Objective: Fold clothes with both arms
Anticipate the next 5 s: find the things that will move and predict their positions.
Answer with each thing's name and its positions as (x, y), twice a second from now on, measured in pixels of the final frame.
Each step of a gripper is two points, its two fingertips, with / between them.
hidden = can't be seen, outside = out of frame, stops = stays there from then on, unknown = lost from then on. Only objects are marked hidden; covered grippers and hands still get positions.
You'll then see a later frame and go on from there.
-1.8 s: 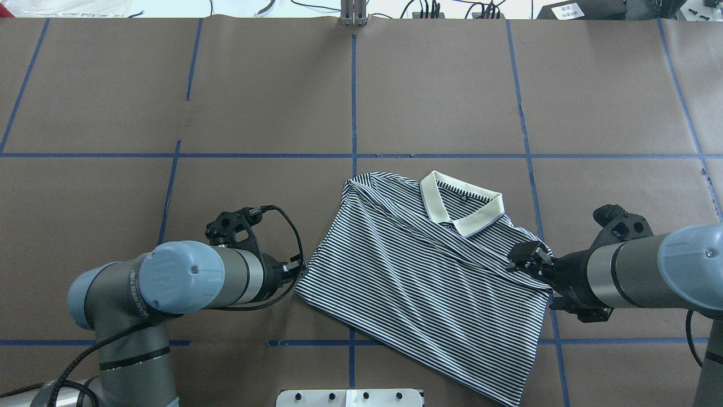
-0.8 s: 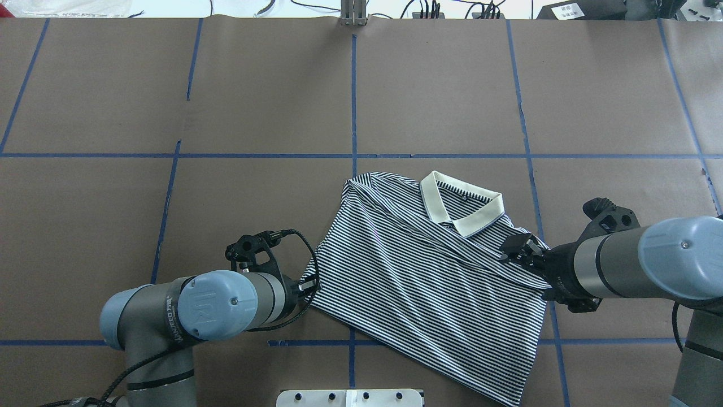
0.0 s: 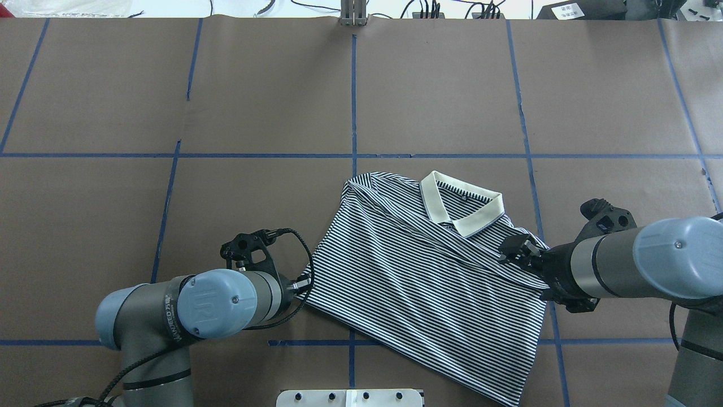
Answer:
striped polo shirt: (434, 278) (403, 267) (352, 235) (338, 215) (329, 202) stops
robot's left gripper: (294, 290)/(295, 290) (264, 242)/(265, 242) (255, 141)/(255, 141) (256, 97)/(258, 96) (233, 122)/(248, 118) (219, 139)/(235, 135) (217, 143)/(233, 138) (219, 146)/(235, 141) stops
robot's right gripper: (502, 260)/(540, 293) (497, 259)/(536, 292) (495, 256)/(533, 289) (484, 246)/(522, 279) (419, 230)/(456, 260) (358, 253)/(401, 269) (344, 280)/(389, 280) (349, 291)/(392, 287) (369, 297)/(412, 290) (424, 287)/(467, 277) (388, 266)/(431, 255)

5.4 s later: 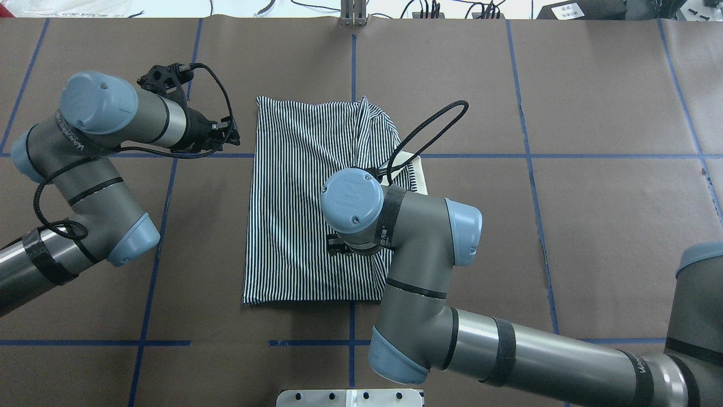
robot's right gripper: (351, 251)/(394, 243) (358, 242)/(399, 234) (377, 238)/(418, 230) (418, 233)/(459, 221) (376, 208)/(417, 200) (357, 199)/(397, 194) (377, 189)/(416, 183) (402, 176)/(443, 169) (385, 166)/(426, 161) (357, 147)/(396, 145) (364, 138)/(402, 136)

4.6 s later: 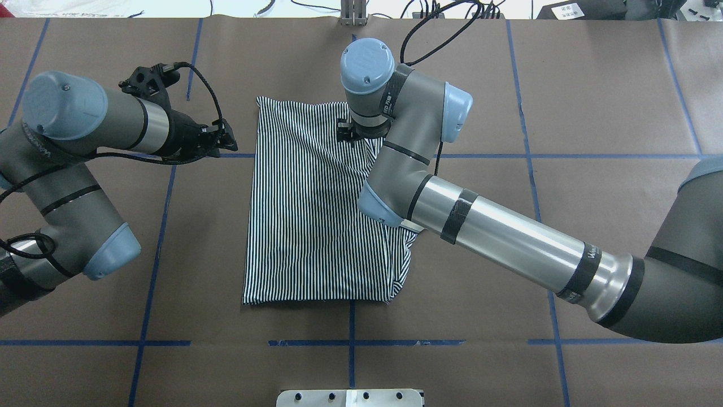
robot's left gripper: (220, 152)/(236, 146) (220, 153)/(236, 146) (220, 152)/(236, 146) (220, 152)/(236, 145) (220, 152)/(236, 145) (220, 152)/(236, 145) (220, 152)/(236, 145) (216, 154)/(232, 147) (215, 154)/(231, 148) (215, 155)/(232, 148) (227, 191)/(245, 181)
robot's right gripper: (356, 144)/(394, 142) (370, 136)/(407, 134) (385, 136)/(423, 133) (381, 176)/(423, 183) (369, 235)/(402, 252) (371, 261)/(401, 278) (375, 272)/(401, 287) (379, 276)/(401, 289) (382, 279)/(400, 290) (388, 284)/(389, 285) (390, 284)/(391, 285)

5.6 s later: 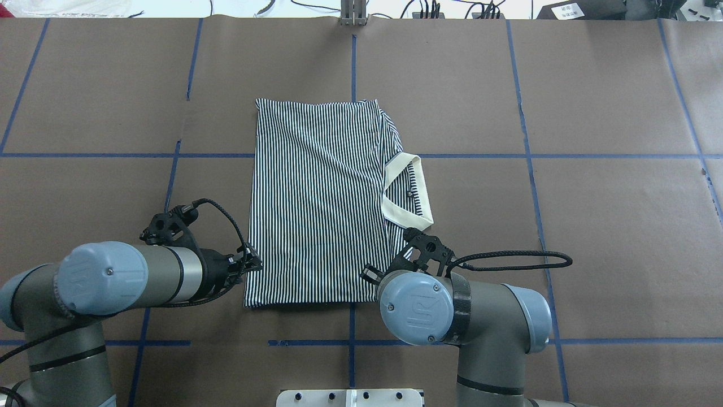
striped polo shirt: (330, 203) (330, 203) (330, 203) (330, 203) (332, 205) (345, 232) (348, 221) (351, 201) (351, 196) (349, 192) (348, 187)
robot's left gripper: (242, 276)/(260, 264) (245, 300)/(262, 289) (243, 309)/(261, 297) (243, 308)/(257, 299) (257, 304)/(257, 303) (264, 310)/(264, 310) (271, 292)/(272, 291) (263, 219)/(264, 219) (259, 194)/(259, 194) (267, 156)/(267, 156) (254, 114)/(263, 110)
robot's right gripper: (390, 284)/(391, 285) (389, 285)/(390, 285) (389, 285)/(390, 285) (389, 284)/(390, 285) (390, 284)/(391, 284) (411, 307)/(412, 307) (424, 270)/(425, 271) (413, 202)/(415, 203) (400, 170)/(400, 171) (395, 148)/(396, 149) (388, 100)/(405, 117)

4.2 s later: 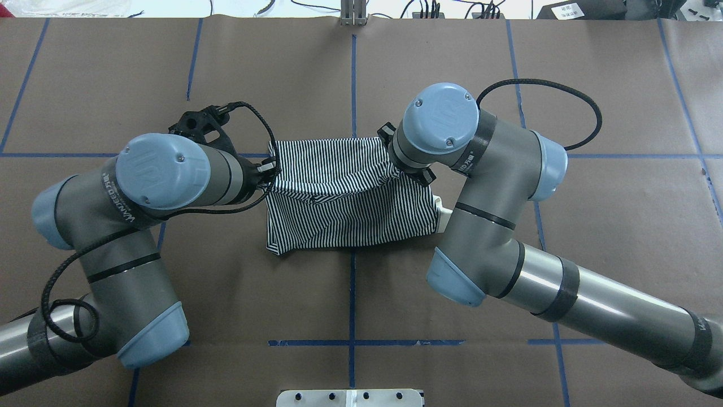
robot's left gripper: (262, 183)/(263, 183) (261, 136)/(263, 136) (252, 110)/(263, 105) (225, 135)/(236, 132) (116, 131)/(128, 132) outside outside outside outside outside outside
robot's right gripper: (399, 162)/(399, 163) (391, 136)/(393, 138) (394, 90)/(419, 114) (453, 106)/(488, 127) (588, 114)/(630, 121) outside outside outside outside outside outside

